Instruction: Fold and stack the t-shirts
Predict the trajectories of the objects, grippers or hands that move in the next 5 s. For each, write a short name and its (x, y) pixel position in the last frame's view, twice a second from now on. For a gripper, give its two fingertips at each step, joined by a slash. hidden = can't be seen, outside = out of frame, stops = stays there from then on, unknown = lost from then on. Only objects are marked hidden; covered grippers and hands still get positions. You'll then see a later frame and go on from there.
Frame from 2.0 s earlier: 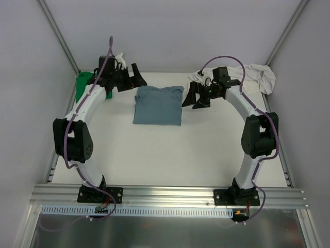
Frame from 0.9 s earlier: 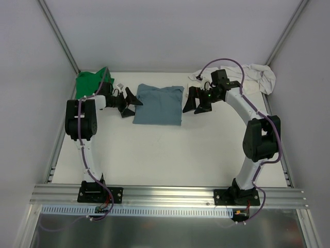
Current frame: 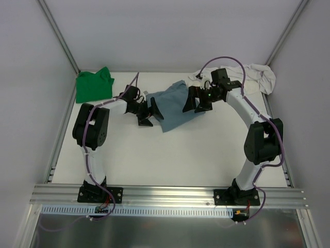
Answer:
folded blue t-shirt: (175, 106) (174, 106) (174, 106) (175, 106) (177, 106) (176, 105) (161, 104) (146, 100) (139, 99) (147, 101) (153, 103)
robot's left gripper: (153, 124)/(163, 118) (140, 123)/(152, 116) (150, 114)/(160, 106) (156, 113)/(164, 105) (160, 113)/(163, 109) (160, 109)/(161, 109) (145, 103)/(146, 103) (128, 95)/(129, 95) (121, 95)/(122, 95) (131, 98)/(132, 98) (134, 108)/(139, 108)

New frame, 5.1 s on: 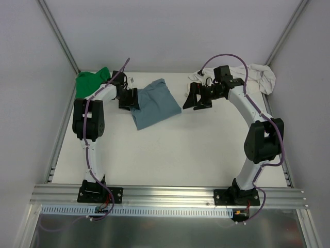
folded blue t-shirt: (154, 104) (153, 105) (153, 105) (153, 105) (153, 105) (153, 105) (153, 105) (153, 105) (154, 103) (146, 102) (134, 97)
robot's left gripper: (130, 109)/(139, 108) (119, 115)/(133, 111) (124, 109)/(135, 101) (124, 107)/(134, 98) (127, 101)/(136, 93) (128, 102)/(138, 94) (128, 103)/(138, 96) (132, 102)/(134, 100) (135, 97)/(136, 97) (128, 94)/(128, 94) (118, 86)/(119, 86)
robot's right gripper: (183, 108)/(194, 109) (183, 108)/(194, 109) (184, 109)/(194, 110) (184, 109)/(195, 111) (184, 106)/(195, 108) (183, 103)/(195, 105) (182, 103)/(193, 105) (182, 102)/(193, 104) (182, 102)/(193, 104) (180, 101)/(191, 103) (180, 104)/(191, 106)

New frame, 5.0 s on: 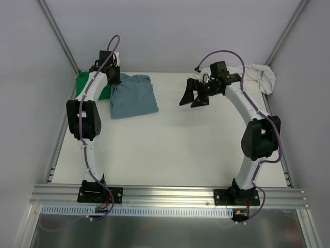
folded blue t-shirt: (133, 97) (118, 85) (111, 84) (101, 83) (98, 81) (102, 76) (96, 75) (89, 75) (84, 74) (84, 79) (84, 84)
robot's left gripper: (117, 83)/(118, 83) (103, 68)/(104, 69) (95, 68)/(96, 69) (80, 68)/(81, 68) (84, 65)/(85, 65) (94, 58)/(95, 59) (85, 58)/(86, 59) (76, 59)/(77, 59) (65, 59)/(66, 59) (54, 62)/(72, 62) (72, 65)/(88, 63)
robot's right gripper: (180, 104)/(191, 106) (183, 117)/(194, 120) (186, 124)/(198, 128) (188, 125)/(201, 127) (183, 129)/(196, 130) (182, 130)/(196, 130) (181, 129)/(195, 130) (180, 128)/(194, 128) (179, 126)/(193, 126) (178, 124)/(192, 125) (175, 125)/(188, 126)

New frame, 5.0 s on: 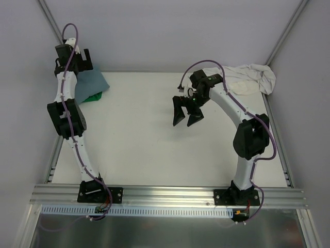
robot's left gripper: (75, 66)/(91, 64) (86, 67)/(102, 63) (80, 70)/(96, 66) (77, 83)/(93, 78) (76, 86)/(92, 81) (77, 94)/(91, 87) (80, 104)/(91, 93) (84, 106)/(96, 96) (84, 105)/(98, 97) (72, 80)/(87, 72) (90, 84)/(107, 80)
robot's right gripper: (174, 125)/(187, 125) (169, 125)/(182, 126) (168, 124)/(181, 124) (168, 124)/(181, 123) (169, 125)/(182, 124) (168, 118)/(181, 117) (170, 115)/(182, 115) (169, 112)/(181, 112) (170, 113)/(182, 114) (170, 113)/(182, 113) (170, 107)/(182, 108)

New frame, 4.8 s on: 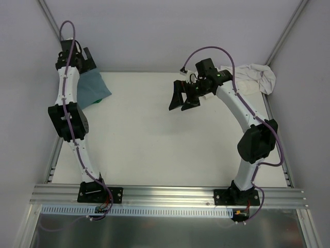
robot's left gripper: (76, 73)/(93, 67) (79, 89)/(97, 84) (73, 86)/(90, 80) (75, 86)/(92, 82) (70, 82)/(87, 79) (53, 92)/(69, 85) (62, 89)/(75, 82) (64, 89)/(74, 83) (68, 88)/(68, 88) (73, 69)/(73, 68) (68, 75)/(69, 75)
robot's right gripper: (170, 109)/(182, 109) (169, 102)/(181, 103) (166, 102)/(179, 103) (167, 105)/(180, 106) (169, 106)/(182, 106) (168, 110)/(181, 110) (166, 110)/(180, 109) (166, 112)/(181, 112) (167, 115)/(182, 114) stops

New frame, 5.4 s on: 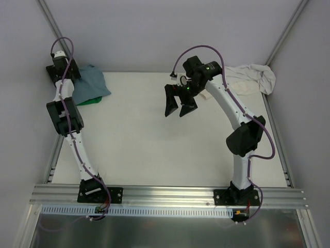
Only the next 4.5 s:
robot's left gripper: (57, 79)/(73, 75) (70, 75)/(86, 71) (87, 59)/(105, 56) (92, 78)/(109, 71) (104, 82)/(123, 79) (101, 75)/(119, 74) (81, 68)/(98, 63) (85, 83)/(101, 78) (81, 84)/(98, 80) (78, 90)/(93, 84)
robot's right gripper: (166, 116)/(180, 116) (162, 114)/(176, 115) (167, 109)/(181, 107) (161, 100)/(175, 98) (159, 85)/(170, 87) (171, 100)/(183, 100) (180, 103)/(192, 104) (182, 104)/(194, 105) (184, 106)/(197, 108) (185, 107)/(198, 109)

